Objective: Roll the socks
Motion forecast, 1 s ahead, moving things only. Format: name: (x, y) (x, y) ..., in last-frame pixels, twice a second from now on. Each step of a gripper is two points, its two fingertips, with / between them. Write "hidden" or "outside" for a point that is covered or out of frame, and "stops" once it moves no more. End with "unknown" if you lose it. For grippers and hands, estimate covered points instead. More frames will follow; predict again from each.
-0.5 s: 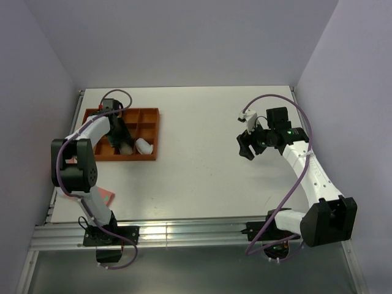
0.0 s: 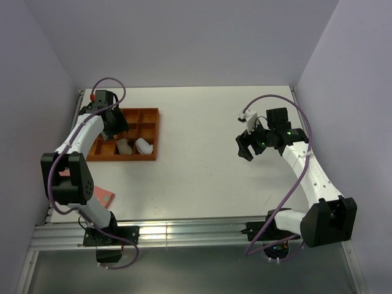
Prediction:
robot's left gripper: (114, 137)/(126, 131) (141, 121)/(154, 117) (180, 147)/(193, 147)
robot's right gripper: (239, 154)/(250, 142) (239, 147)/(254, 133) (239, 145)/(254, 133)

